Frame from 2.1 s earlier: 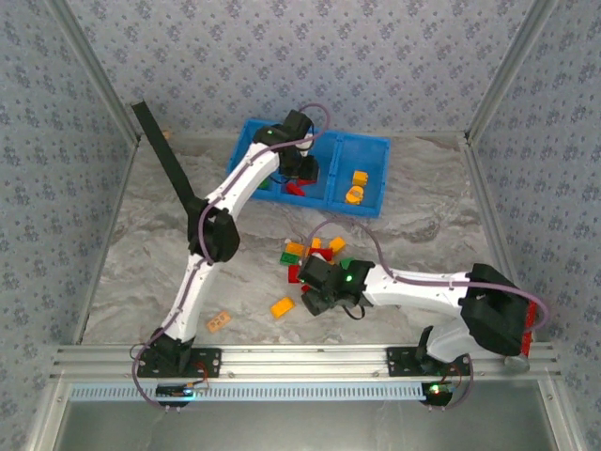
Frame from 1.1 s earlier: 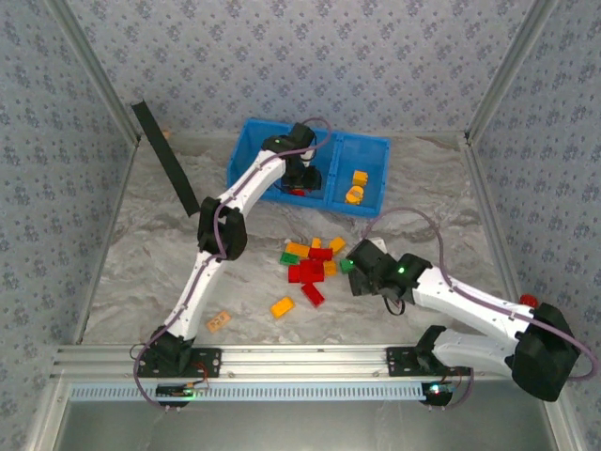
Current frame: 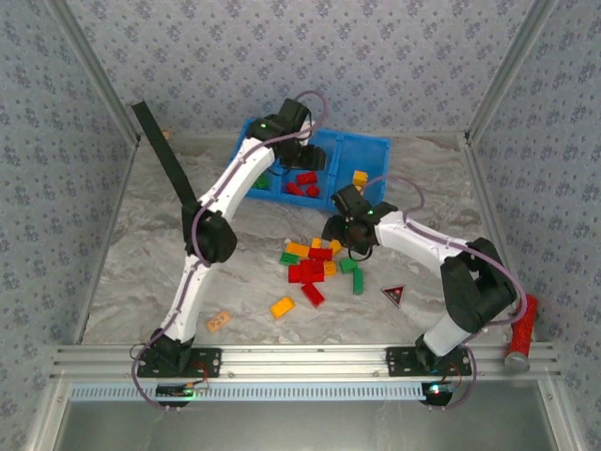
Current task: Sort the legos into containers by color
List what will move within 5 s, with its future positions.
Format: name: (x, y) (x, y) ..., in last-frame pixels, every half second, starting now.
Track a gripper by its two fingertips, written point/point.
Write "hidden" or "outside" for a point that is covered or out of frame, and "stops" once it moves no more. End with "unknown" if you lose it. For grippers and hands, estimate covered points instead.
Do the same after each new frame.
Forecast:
rounded yellow brick: (337, 244) (339, 246) (340, 249) (345, 250) hidden hidden (358, 191) stops
robot's left gripper: (303, 166)/(319, 166) (279, 165)/(298, 170) (256, 216)/(275, 222) (265, 233)/(285, 238) (276, 245)/(297, 251) (276, 252)/(298, 259) (276, 254)/(297, 261) (276, 256)/(297, 262) (276, 257)/(296, 263) (277, 258)/(295, 263) (277, 259)/(291, 263)
robot's right gripper: (330, 235)/(352, 244) (331, 240)/(351, 252) (333, 242)/(348, 251) (339, 246)/(348, 251) (358, 238)/(369, 241) (373, 204)/(384, 207) (364, 184)/(375, 186) (354, 181)/(364, 182) (351, 192)/(365, 193) (348, 189)/(366, 191) (350, 186)/(373, 187)

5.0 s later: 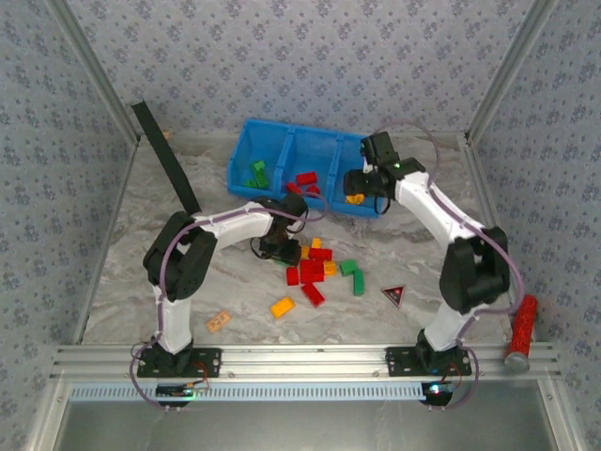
green brick: (281, 259) hidden hidden hidden (257, 173) stops
long red brick: (313, 295) (313, 295) (313, 295) hidden hidden hidden hidden (333, 231) (332, 173) (310, 158) (300, 180)
robot's left gripper: (277, 259)/(291, 263) (269, 224)/(283, 225) (250, 159)/(264, 157) (255, 171)/(268, 168) (252, 177)/(269, 173) (252, 169)/(270, 165) (244, 157)/(265, 155) (233, 188)/(255, 187) (256, 215)/(278, 217) (261, 256)/(284, 255) (266, 264)/(288, 264)
robot's right gripper: (350, 187)/(373, 187) (340, 253)/(363, 246) (316, 278)/(340, 267) (305, 291)/(329, 277) (303, 300)/(324, 286) (307, 302)/(319, 293) (315, 299)/(322, 293) (333, 238)/(342, 233) (333, 173)/(343, 168) (305, 161)/(313, 155) (300, 186)/(308, 179)

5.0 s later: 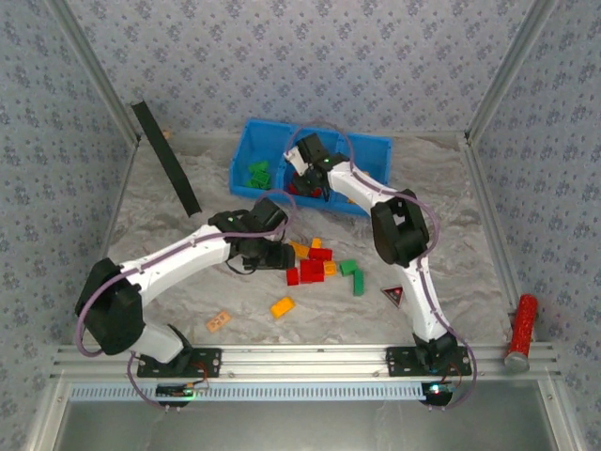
short red brick: (292, 276) (292, 276) (290, 277) (288, 277) (288, 271) (294, 238) (300, 205) (306, 181) (307, 187) stops
long yellow brick: (282, 307) (282, 307) (282, 307) (282, 307) (282, 307) hidden hidden hidden (283, 311) (287, 306) (312, 267)
robot's left gripper: (265, 264)/(288, 264) (274, 276)/(297, 276) (279, 277)/(301, 279) (281, 277)/(299, 278) (278, 279)/(294, 280) (279, 278)/(289, 279) (278, 217)/(288, 217) (302, 179)/(311, 179) (304, 182)/(313, 182) (302, 179)/(318, 180) (304, 150)/(323, 151)
robot's right gripper: (300, 185)/(309, 178) (298, 186)/(311, 175) (306, 173)/(322, 160) (339, 204)/(359, 191) (336, 265)/(353, 243) (318, 318)/(317, 286) (295, 320)/(288, 292) (287, 319)/(280, 292) (284, 318)/(279, 295) (283, 312)/(281, 306) (307, 261)/(308, 253)

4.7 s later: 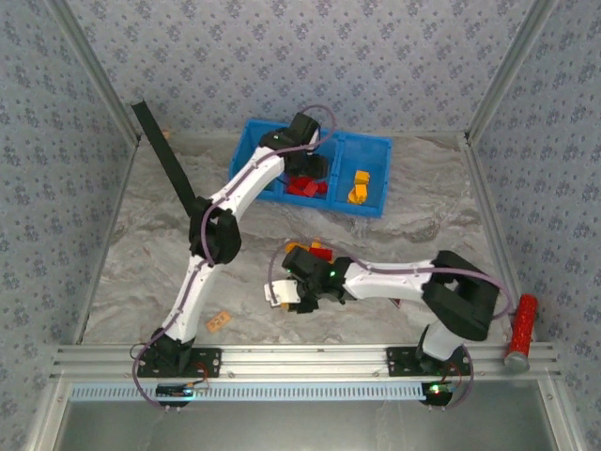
long yellow brick: (289, 302) (327, 244) (357, 196) (356, 186) stops
square green brick: hidden hidden (348, 267) (348, 267) (348, 267) hidden hidden hidden (343, 257) (325, 227) (308, 196)
robot's left gripper: (303, 172)/(321, 173) (302, 145)/(322, 147) (284, 164)/(305, 168) (268, 234)/(291, 236) (283, 260)/(306, 262) (306, 258)/(327, 266) (331, 255)/(343, 274) (341, 257)/(350, 278) (340, 258)/(348, 278) (343, 268)/(347, 277) (309, 216)/(316, 223)
robot's right gripper: (288, 303)/(286, 296) (337, 229)/(342, 223) (358, 197)/(364, 193) (356, 180)/(362, 177) (351, 187)/(365, 181) (352, 183)/(370, 176) (367, 177)/(391, 170) (379, 191)/(405, 186) (380, 195)/(407, 190) (384, 193)/(412, 188) (379, 204)/(406, 194)

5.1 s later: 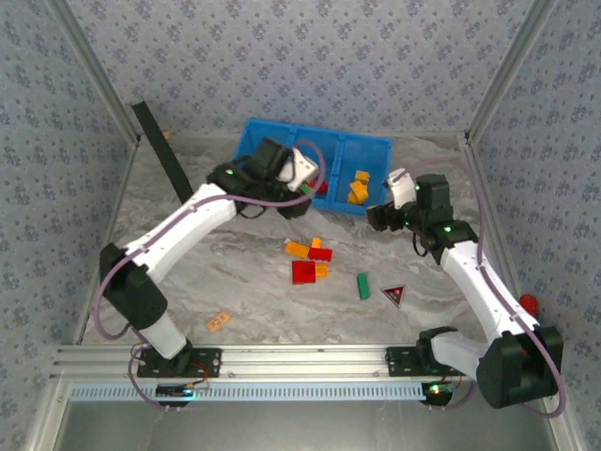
square green brick: (304, 190) hidden hidden hidden (267, 186) stops
long red brick: (320, 254) (320, 254) (320, 254) (320, 254) (320, 254) (319, 250) (321, 248) (326, 234) (302, 182) (299, 186) (298, 187)
robot's left gripper: (299, 199)/(307, 205) (255, 159)/(264, 159) (258, 172)/(267, 172) (257, 177)/(266, 178) (254, 182)/(269, 183) (248, 163)/(266, 163) (243, 167)/(261, 168) (239, 170)/(258, 170) (224, 196)/(246, 196) (236, 232)/(257, 231) (266, 251)/(287, 253)
robot's right gripper: (371, 209)/(396, 197) (329, 264)/(340, 241) (327, 268)/(334, 246) (325, 264)/(332, 242) (329, 257)/(335, 234) (326, 256)/(329, 236) (326, 254)/(327, 248) (332, 242)/(333, 235) (309, 184)/(312, 178) (302, 182)/(305, 176) (302, 186)/(307, 176)

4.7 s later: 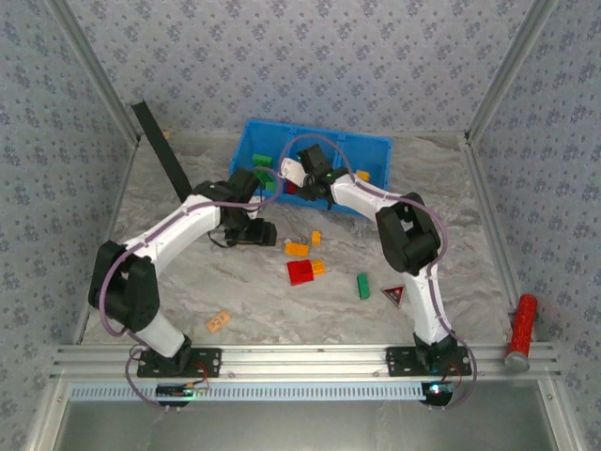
long green brick: (362, 287) (362, 287) (362, 287) (362, 287) (362, 287) (359, 287) hidden hidden (254, 158) (256, 166) (256, 168)
robot's left gripper: (248, 243)/(270, 244) (279, 251)/(301, 254) (327, 258)/(349, 267) (351, 279)/(372, 290) (352, 285)/(371, 295) (349, 291)/(355, 294) (299, 215)/(306, 216) (254, 166)/(261, 166) (254, 158)/(261, 158) (254, 164)/(263, 164) (251, 162)/(266, 162)
robot's right gripper: (303, 185)/(306, 179) (301, 185)/(308, 173) (312, 172)/(324, 156) (323, 174)/(340, 157) (355, 172)/(377, 158) (377, 160)/(414, 150) (366, 183)/(396, 190) (312, 230)/(340, 234) (301, 228)/(326, 231) (309, 238)/(325, 240) (316, 239)/(323, 239)

